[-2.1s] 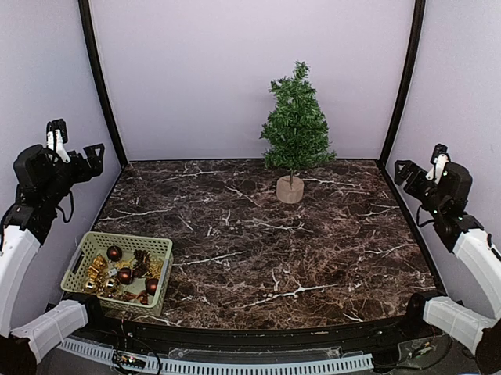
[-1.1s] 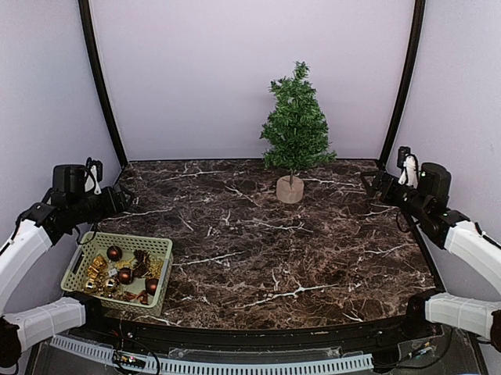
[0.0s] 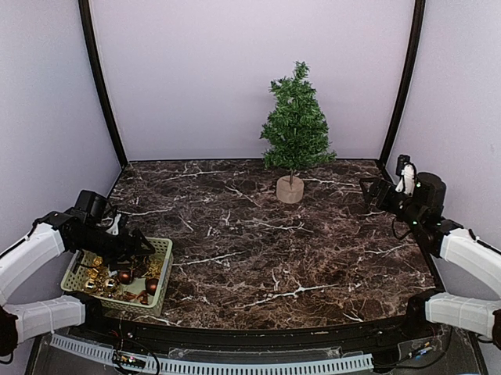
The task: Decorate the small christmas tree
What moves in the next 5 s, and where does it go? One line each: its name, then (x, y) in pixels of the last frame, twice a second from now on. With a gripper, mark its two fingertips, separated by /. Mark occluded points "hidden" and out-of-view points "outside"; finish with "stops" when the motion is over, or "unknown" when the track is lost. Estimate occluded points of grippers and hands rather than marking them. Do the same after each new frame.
thin wire fairy lights: (122, 280) (122, 280) (123, 274) (126, 248) (131, 195) (156, 147) (187, 138) (217, 144) (219, 141) (220, 138) (220, 135)
robot's left gripper: (136, 263)/(155, 250) (138, 266)/(158, 256) (145, 260)/(150, 258) (134, 211)/(135, 211) (136, 141)/(136, 141) (163, 97)/(163, 97) (197, 101)/(197, 101) (224, 105)/(224, 105) (227, 101)/(227, 101) (226, 98)/(226, 98) (214, 101)/(214, 101)
robot's right gripper: (360, 181)/(382, 188) (365, 179)/(386, 187) (371, 179)/(393, 187) (371, 181)/(393, 189) (363, 179)/(383, 185) (349, 179)/(364, 181) (285, 201)/(298, 195) (230, 210)/(244, 201) (210, 212)/(221, 204) (209, 204)/(221, 196) (229, 203)/(229, 203)

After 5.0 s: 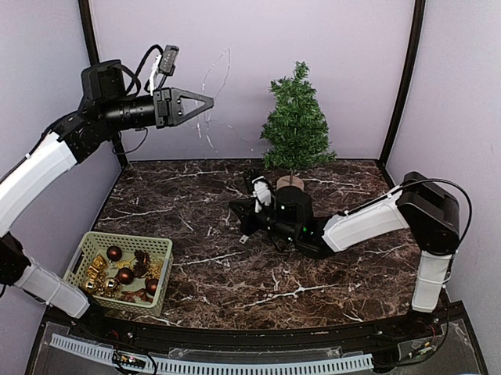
thin wire fairy lights: (220, 134) (213, 168) (235, 193) (246, 201) (249, 202) (241, 208) (224, 215) (219, 217) stops
robot's left gripper: (211, 103)/(211, 103) (165, 162)/(177, 160) (181, 146)/(195, 162) (229, 158)/(229, 173) (241, 172)/(241, 174) (230, 174)/(230, 174) (224, 191)/(224, 191) stops
robot's right gripper: (231, 204)/(231, 204) (258, 196)/(258, 196) (258, 184)/(259, 184) (257, 189)/(257, 188) (257, 188)/(257, 188) (268, 198)/(277, 193) (288, 190)/(309, 192) (292, 189)/(308, 192) (294, 175)/(312, 178) (299, 163)/(312, 164) (302, 158)/(306, 158)

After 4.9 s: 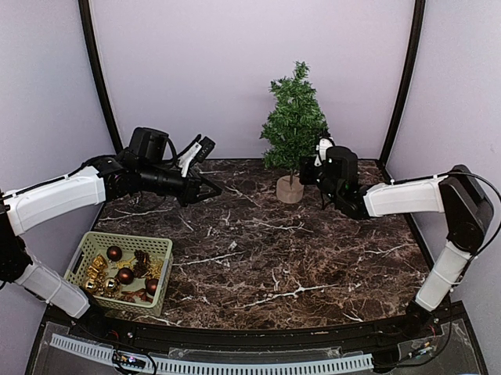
thin wire fairy lights: (219, 218) (216, 217) (222, 218) (218, 217) (227, 223) (246, 233) (259, 222) (269, 212) (278, 202) (288, 200) (285, 204)
small green christmas tree: (296, 133) (297, 135) (290, 150) (278, 162) stops
robot's left gripper: (220, 192)/(220, 192) (220, 192)/(220, 193) (220, 192)/(220, 192) (219, 192)/(220, 192) (226, 192)/(226, 192) (256, 204)/(256, 205) (262, 196)/(262, 196) (261, 192)/(261, 193) (253, 178)/(253, 178) (256, 193)/(256, 194) (253, 201)/(253, 202)
robot's right gripper: (301, 158)/(308, 159) (301, 162)/(301, 161) (290, 181)/(290, 181) (278, 201)/(279, 201) (281, 197)/(305, 195) (271, 212)/(297, 200) (259, 226)/(279, 214) (261, 226)/(272, 220) (274, 222)/(274, 222) (308, 207)/(308, 207) (314, 210)/(314, 210)

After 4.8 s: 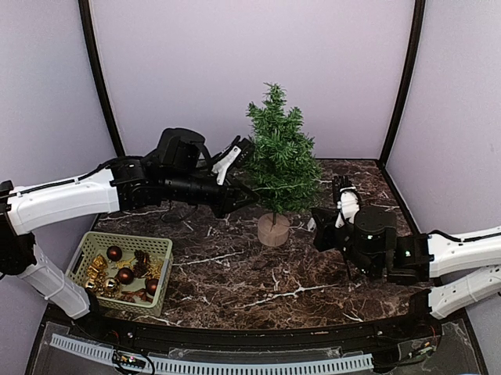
thin wire fairy lights: (287, 202) (282, 209) (280, 211) (277, 214) (275, 217) (274, 218) (272, 217) (268, 213) stops
robot's left gripper: (256, 197)/(257, 197) (254, 206)/(254, 206) (252, 210)/(253, 211) (250, 215)/(251, 215) (247, 221)/(247, 221) (244, 227)/(244, 227) (238, 233)/(238, 233) (237, 217)/(237, 217) (232, 210)/(232, 210) (228, 206)/(228, 206) (229, 211)/(229, 211)
robot's right gripper: (314, 209)/(314, 209) (312, 210)/(312, 210) (305, 212)/(306, 212) (294, 224)/(294, 224) (294, 220)/(295, 220) (292, 222)/(292, 222) (295, 220)/(313, 219) (294, 218)/(315, 217) (285, 229)/(308, 228) (284, 224)/(307, 223) (286, 220)/(308, 217)

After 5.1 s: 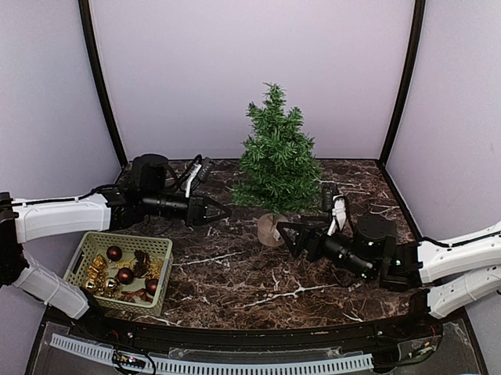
thin wire fairy lights: (266, 215) (265, 218) (263, 220) (270, 222) (284, 224) (293, 216) (276, 222) (260, 228) (262, 232) (265, 234) (266, 235)
robot's left gripper: (230, 213)/(230, 213) (235, 211)/(235, 211) (239, 202)/(239, 202) (230, 205)/(239, 209) (244, 218)/(255, 227) (245, 207)/(256, 216) (206, 161)/(219, 169) (239, 172)/(246, 189) (248, 182)/(241, 205) (257, 189)/(254, 206) (269, 200)/(270, 213)
robot's right gripper: (278, 225)/(300, 219) (226, 247)/(251, 233) (219, 235)/(221, 234) (275, 193)/(276, 193) (294, 174)/(295, 174) (325, 161)/(326, 161) (300, 171)/(300, 171) (258, 196)/(259, 196) (256, 194)/(256, 193) (258, 188)/(259, 188) (261, 189)/(262, 188)

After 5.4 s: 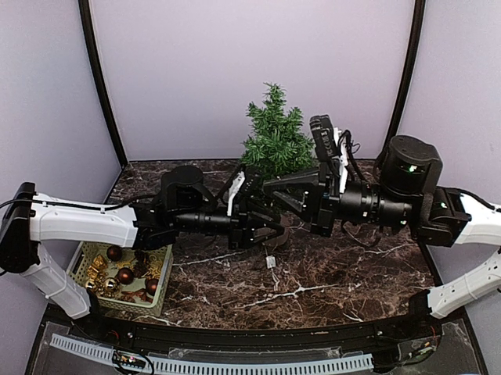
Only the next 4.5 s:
thin wire fairy lights: (268, 237) (271, 238) (279, 221) (277, 228) stops
robot's left gripper: (279, 220)/(283, 231) (276, 231)/(276, 232) (268, 197)/(268, 197) (267, 203)/(267, 203) (266, 208)/(266, 209) (269, 204)/(269, 204) (260, 202)/(270, 210) (257, 201)/(269, 210) (270, 215)/(284, 219) (270, 208)/(279, 209)
robot's right gripper: (265, 188)/(265, 187) (279, 181)/(279, 181) (324, 184)/(324, 184) (329, 211)/(329, 210) (321, 230)/(322, 230) (321, 237)/(321, 237) (316, 243)/(316, 243) stops

